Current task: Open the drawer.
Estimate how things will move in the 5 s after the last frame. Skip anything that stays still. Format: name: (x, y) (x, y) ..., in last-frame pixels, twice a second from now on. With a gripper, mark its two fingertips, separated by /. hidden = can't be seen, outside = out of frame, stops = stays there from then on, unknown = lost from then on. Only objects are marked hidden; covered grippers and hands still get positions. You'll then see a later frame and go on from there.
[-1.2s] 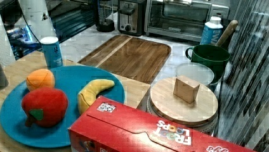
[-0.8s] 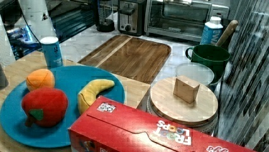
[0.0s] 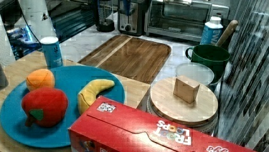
robot gripper: (106, 21)/(127, 16) (105, 36)/(124, 29) (99, 47)/(120, 39) (97, 56)/(118, 47) (111, 59)/(128, 49) (108, 66)/(125, 57) (93, 77)/(111, 70) (93, 78)/(113, 72) (93, 78)/(115, 74) (101, 73)/(122, 69) (115, 63)/(132, 59)

